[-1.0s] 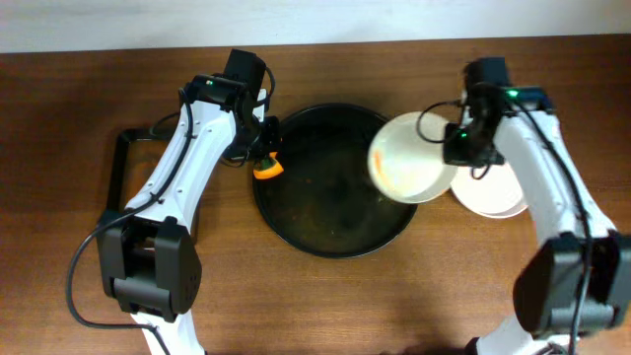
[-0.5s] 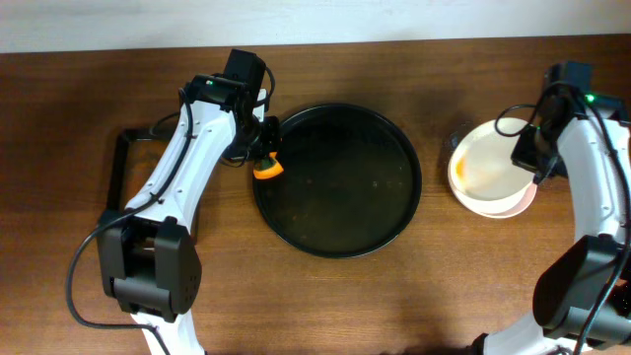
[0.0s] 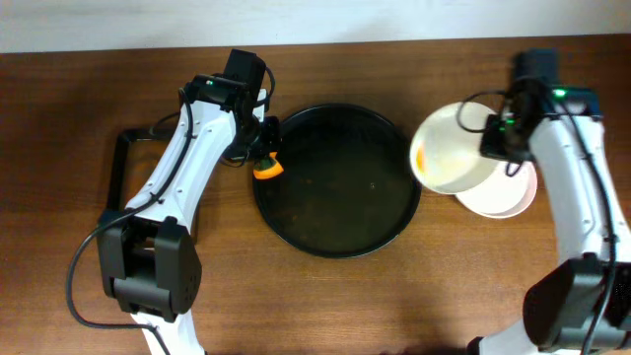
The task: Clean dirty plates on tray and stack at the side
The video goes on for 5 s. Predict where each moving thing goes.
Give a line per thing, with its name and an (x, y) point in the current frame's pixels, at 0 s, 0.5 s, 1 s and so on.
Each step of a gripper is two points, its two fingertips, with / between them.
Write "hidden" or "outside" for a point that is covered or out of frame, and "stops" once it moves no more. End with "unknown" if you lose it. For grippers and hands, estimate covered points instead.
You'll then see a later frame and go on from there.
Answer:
white plate with orange smear: (456, 148) (441, 143) (430, 139) (450, 140) (487, 153) (492, 174) stops
orange and green sponge: (267, 165) (267, 165) (267, 165) (267, 165) (267, 165) (256, 164) (196, 172) (140, 197) (140, 197) hidden (140, 197)
robot's left gripper: (268, 155)/(268, 155) (268, 155)/(268, 155) (268, 155)/(268, 155) (268, 155)/(268, 155) (268, 155)/(268, 155) (266, 156)/(266, 156) (173, 152)/(173, 152) (122, 181)/(156, 169) (161, 172)/(208, 162) (162, 210)/(211, 201) (142, 237)/(201, 232)
robot's right gripper: (501, 151)/(502, 151) (462, 129)/(462, 129) (458, 129)/(458, 129) (476, 133)/(476, 133) (552, 162)/(553, 162) (520, 166)/(548, 183) (486, 168)/(519, 182) (480, 168)/(514, 181) (419, 165)/(462, 168) (433, 169)/(482, 166) (450, 224)/(505, 216)

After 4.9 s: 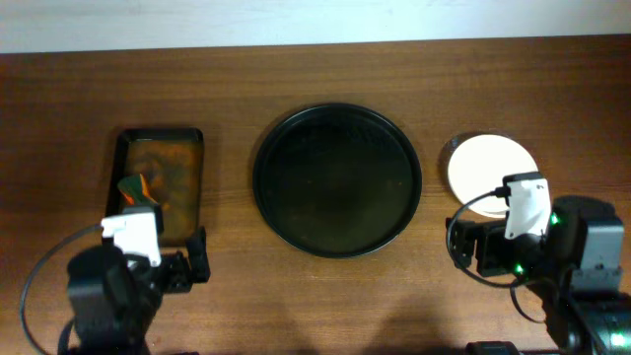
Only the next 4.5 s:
robot's left gripper: (146, 234)/(203, 230) (141, 238)/(200, 234) (142, 239)/(201, 235) (142, 239)/(201, 235) (142, 239)/(201, 235) (140, 240)/(200, 235) (165, 225)/(221, 228) (172, 225)/(225, 228) stops
robot's right gripper: (449, 223)/(503, 215) (449, 222)/(503, 215) (450, 215)/(509, 200) (442, 214)/(497, 205) (438, 221)/(490, 212) stops

